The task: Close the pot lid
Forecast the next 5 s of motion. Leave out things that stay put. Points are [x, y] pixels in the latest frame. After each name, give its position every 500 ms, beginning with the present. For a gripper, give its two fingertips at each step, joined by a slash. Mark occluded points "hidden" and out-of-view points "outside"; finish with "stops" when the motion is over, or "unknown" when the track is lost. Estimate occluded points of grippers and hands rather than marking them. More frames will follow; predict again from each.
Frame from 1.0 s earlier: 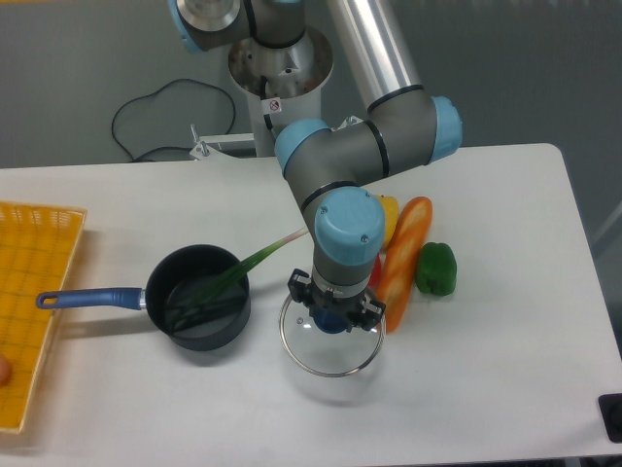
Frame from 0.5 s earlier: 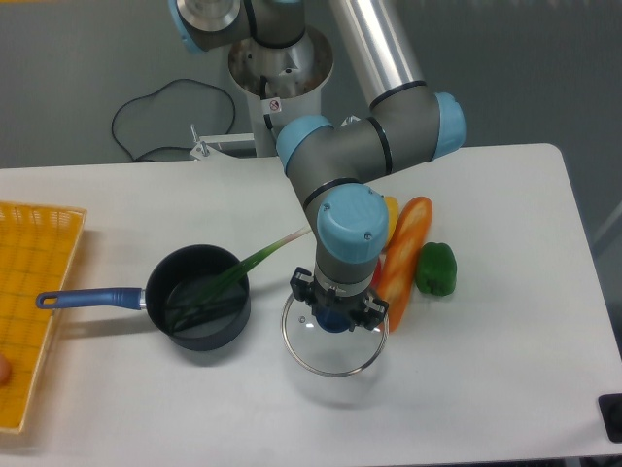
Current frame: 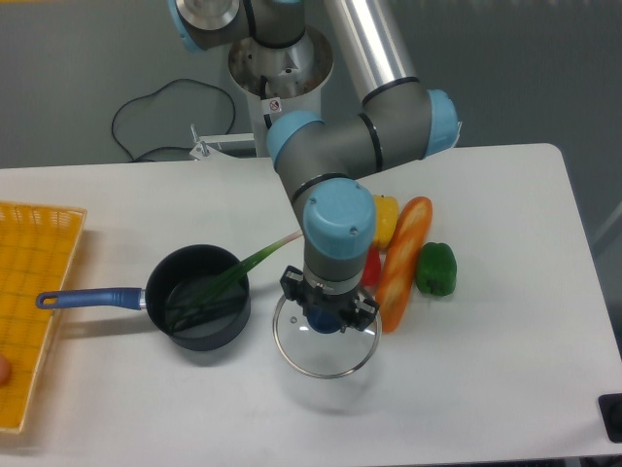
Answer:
glass lid with blue knob: [327, 332] [287, 316] [253, 300] [219, 284] [208, 281] [206, 284] [202, 288] [200, 289] stops
gripper: [339, 325]/[315, 314] [297, 314]/[274, 302] [258, 298]/[237, 285] [216, 280]/[197, 267] [209, 278]/[191, 266] [209, 283]/[190, 271] [204, 289]/[186, 276] [202, 290]/[184, 277] [200, 289]/[182, 276] [198, 289]/[179, 275] [199, 290]/[176, 274]

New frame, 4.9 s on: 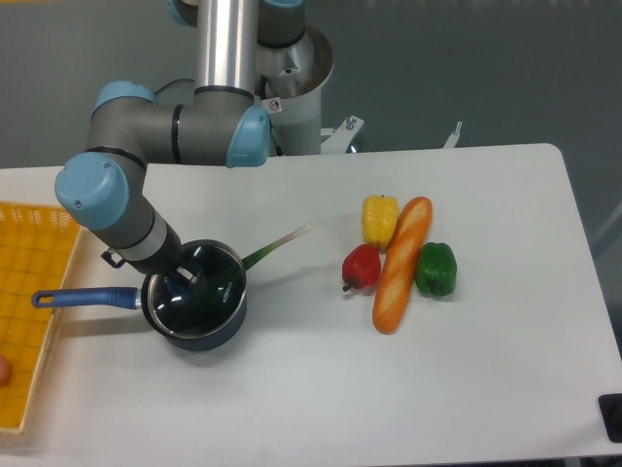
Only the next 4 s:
gripper: [198, 290]/[177, 274] [201, 292]/[173, 271] [202, 293]/[171, 270] [203, 294]/[166, 266] [209, 286]/[169, 259] [257, 279]/[212, 256] [350, 273]/[304, 245] [476, 239]/[431, 207] [566, 209]/[521, 176]

